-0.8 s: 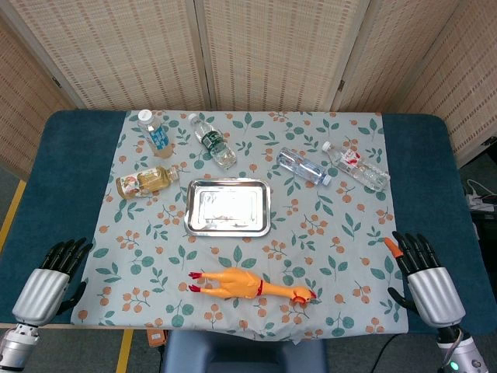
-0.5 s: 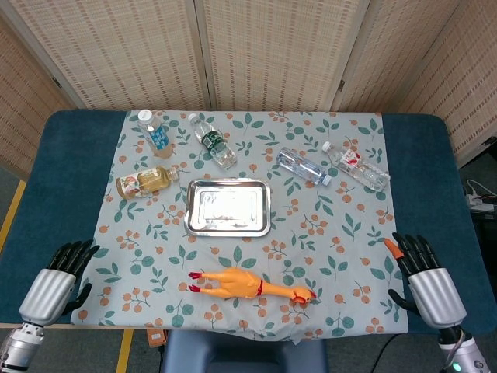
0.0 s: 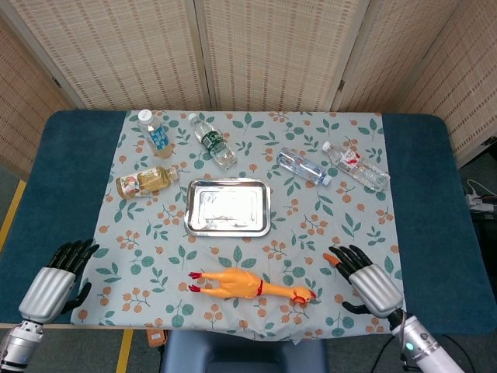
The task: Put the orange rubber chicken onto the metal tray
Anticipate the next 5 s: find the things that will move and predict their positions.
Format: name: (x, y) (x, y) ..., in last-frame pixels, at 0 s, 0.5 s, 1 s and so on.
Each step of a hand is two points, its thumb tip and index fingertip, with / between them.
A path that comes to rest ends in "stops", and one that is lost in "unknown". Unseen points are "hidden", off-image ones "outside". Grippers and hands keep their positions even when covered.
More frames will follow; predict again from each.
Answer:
orange rubber chicken: (246, 286) (246, 286) (246, 286) (246, 286) (246, 291) (242, 284) (241, 263) (237, 246) (230, 241) stops
left robot hand: (89, 284)/(99, 246) (87, 284)/(96, 246) (85, 285)/(94, 246) (84, 287)/(92, 248) (84, 289)/(92, 249) (91, 290)/(100, 251) (134, 290)/(149, 250) (180, 284)/(199, 245) (204, 265)/(223, 227) (206, 252)/(221, 223) (212, 253)/(224, 227)
right robot hand: (343, 304)/(325, 255) (307, 303)/(292, 263) (284, 303)/(272, 269) (276, 303)/(268, 274) (275, 302)/(272, 284) (274, 292)/(273, 277) (273, 272)/(273, 257) (268, 256)/(268, 242) (260, 249)/(260, 236) stops

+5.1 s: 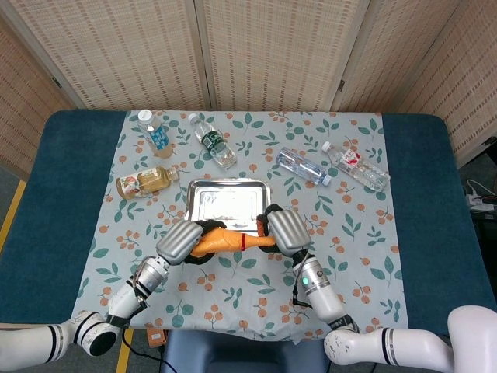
orange rubber chicken: (231, 242) (231, 246) (231, 249) (229, 246) (230, 245) (234, 244) (240, 226) (227, 212) (221, 213) (226, 213) (230, 220)
left robot hand: (213, 253)/(225, 228) (216, 257)/(228, 232) (213, 270)/(231, 228) (219, 256)/(230, 234) (219, 256)/(231, 231) (223, 266)/(236, 222) (199, 247)/(210, 199) (182, 242)/(192, 195) (178, 240)/(188, 196) (176, 239)/(187, 197) (169, 233)/(180, 191)
right robot hand: (260, 248)/(261, 235) (259, 249)/(260, 236) (259, 251)/(259, 238) (257, 252)/(259, 239) (258, 251)/(259, 240) (262, 250)/(264, 237) (269, 235)/(271, 222) (255, 220)/(256, 207) (246, 222)/(246, 201) (248, 223)/(240, 186) (250, 226)/(237, 178)

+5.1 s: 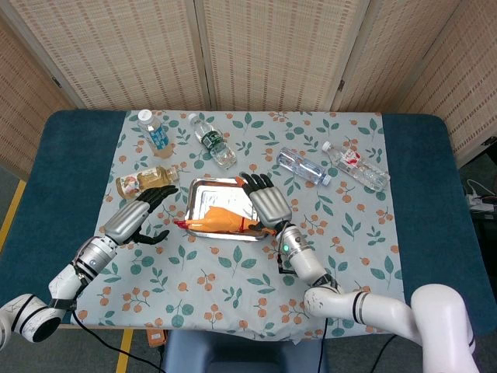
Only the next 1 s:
left robot hand: (168, 232)/(178, 190) (130, 239)/(137, 194) (57, 280)/(56, 236)
right robot hand: (249, 227)/(236, 178) (303, 247)/(288, 194) (377, 292)/(375, 239)

